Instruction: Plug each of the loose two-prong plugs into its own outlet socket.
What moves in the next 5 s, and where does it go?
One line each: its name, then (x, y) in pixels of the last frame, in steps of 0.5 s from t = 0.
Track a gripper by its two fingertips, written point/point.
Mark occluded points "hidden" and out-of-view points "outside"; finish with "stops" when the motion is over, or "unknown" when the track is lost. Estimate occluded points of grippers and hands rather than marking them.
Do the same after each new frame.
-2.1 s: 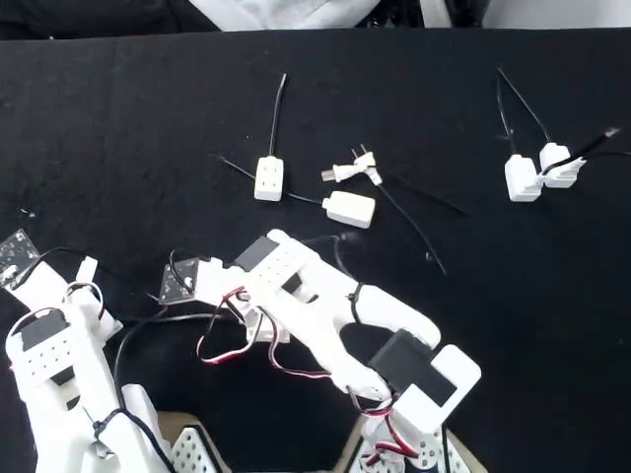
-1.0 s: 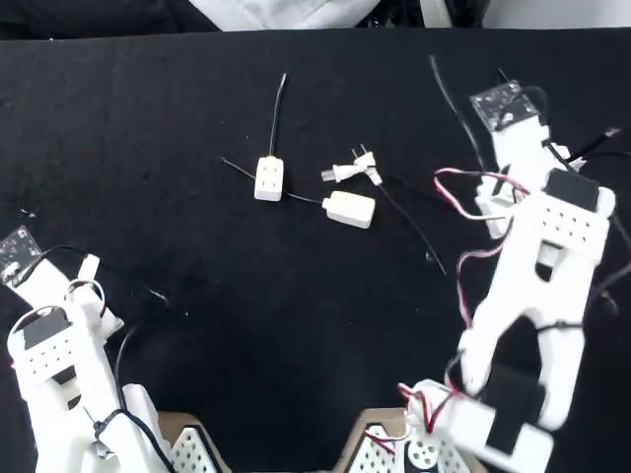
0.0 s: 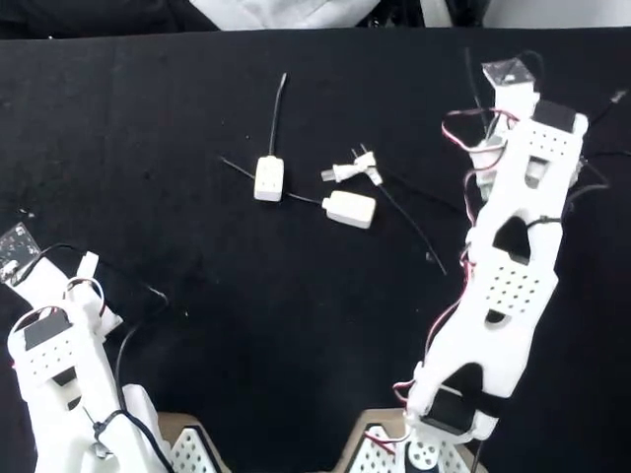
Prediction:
white outlet socket with black cord: (491, 178) (486, 178) (481, 177) (479, 183) (478, 184) hidden hidden (478, 184) stops
right gripper: (477, 178)/(505, 175) (473, 178)/(500, 175) (468, 177)/(496, 174) (464, 181)/(496, 176) (463, 173)/(495, 169) (450, 148)/(482, 148) (409, 151)/(441, 148) (326, 177)/(358, 170) (268, 187)/(300, 182) (255, 184)/(286, 182) (261, 194)/(289, 189)

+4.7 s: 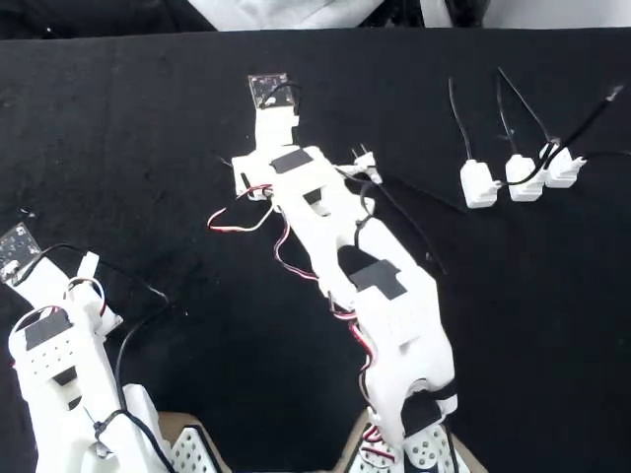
white outlet socket with black cord: (269, 178) (277, 195) (286, 212) hidden hidden hidden (318, 317) (319, 315) stops
left gripper: (99, 330)/(120, 319) (99, 330)/(120, 319) (99, 330)/(120, 319) (99, 330)/(120, 319) (99, 330)/(120, 319) (99, 330)/(120, 319) (99, 330)/(120, 319) (99, 330)/(120, 319) (99, 330)/(120, 319) (102, 328)/(123, 318) (164, 315)/(183, 317)
right gripper: (254, 183)/(284, 181) (265, 201)/(293, 194) (275, 219)/(301, 206) (285, 275)/(305, 256) (295, 341)/(307, 316) (301, 341)/(312, 315) (315, 333)/(326, 305) (323, 331)/(334, 302) (331, 330)/(342, 299) (347, 319)/(362, 290) (403, 296)/(433, 287)

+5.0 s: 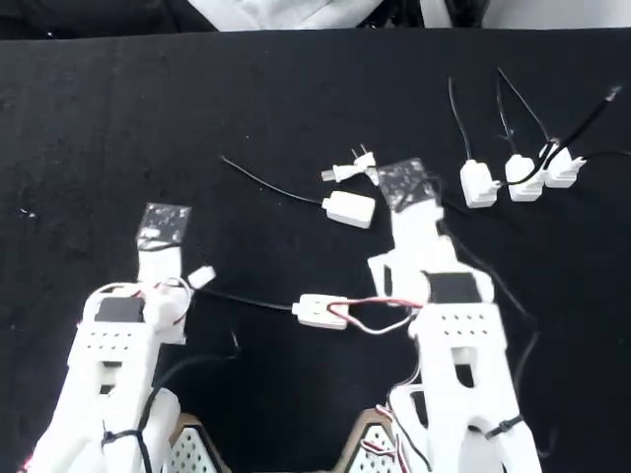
white two-prong plug with black cord: (342, 172) (342, 172) (342, 172) (342, 172) (342, 172) (342, 172) (341, 173) (339, 175) (339, 177) (347, 169) (372, 185)
left gripper: (164, 315)/(183, 317) (209, 299)/(232, 299) (234, 302)/(252, 299) (245, 302)/(258, 296) (245, 300)/(256, 294) stops
right gripper: (403, 296)/(433, 287) (408, 296)/(437, 292) (408, 296)/(437, 293) (411, 293)/(439, 290) (417, 252)/(445, 246) (411, 211)/(436, 201) (392, 190)/(409, 178) (386, 183)/(397, 173) (386, 183)/(394, 175) (395, 180)/(403, 172) (421, 194)/(429, 184)

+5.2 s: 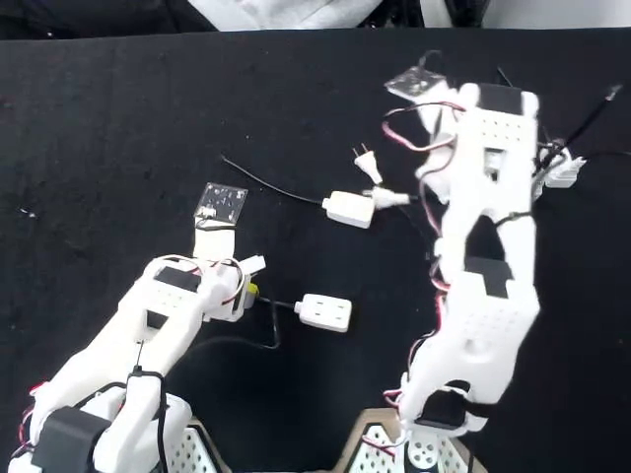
white two-prong plug with black cord: (386, 198) (404, 196) (404, 196) (404, 193) (405, 179) (416, 183) (427, 230) hidden (383, 277) (380, 273) (383, 265)
right gripper: (435, 204)/(444, 193) (460, 242)/(475, 229) (419, 222)/(437, 210) (408, 211)/(422, 202) (413, 199)/(424, 192) (426, 203)/(436, 197) (440, 264)/(449, 255) (432, 317)/(439, 307) (406, 296)/(413, 286) (393, 284)/(399, 274) (403, 277)/(411, 264)

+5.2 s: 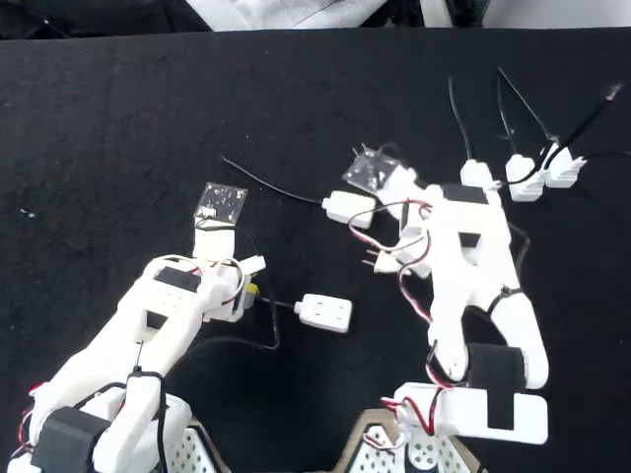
white two-prong plug with black cord: (385, 262) (386, 263) (386, 263) (386, 263) (386, 263) (386, 263) (386, 263) (388, 254) (388, 251) (385, 265) (381, 283)
right gripper: (406, 274)/(416, 260) (405, 276)/(416, 261) (404, 277)/(416, 262) (403, 279)/(415, 263) (401, 277)/(412, 261) (401, 275)/(409, 260) (401, 272)/(406, 260) (402, 265)/(407, 255) (402, 262)/(407, 252) (400, 275)/(405, 266) (397, 292)/(402, 282)

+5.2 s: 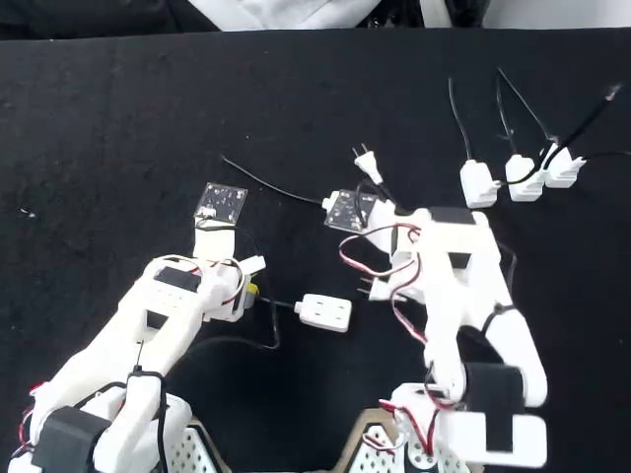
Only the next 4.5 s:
white two-prong plug with black cord: (380, 290) (380, 287) (380, 286) (381, 284) (385, 291) (400, 290) (393, 284) (386, 279) (382, 283) (386, 278)
right gripper: (395, 299)/(400, 289) (396, 298)/(401, 286) (396, 296)/(400, 284) (396, 292)/(400, 283) (400, 300)/(405, 290) (416, 301)/(422, 292) (409, 296)/(415, 286) (403, 291)/(408, 281) (401, 292)/(406, 282) (405, 288)/(410, 278)

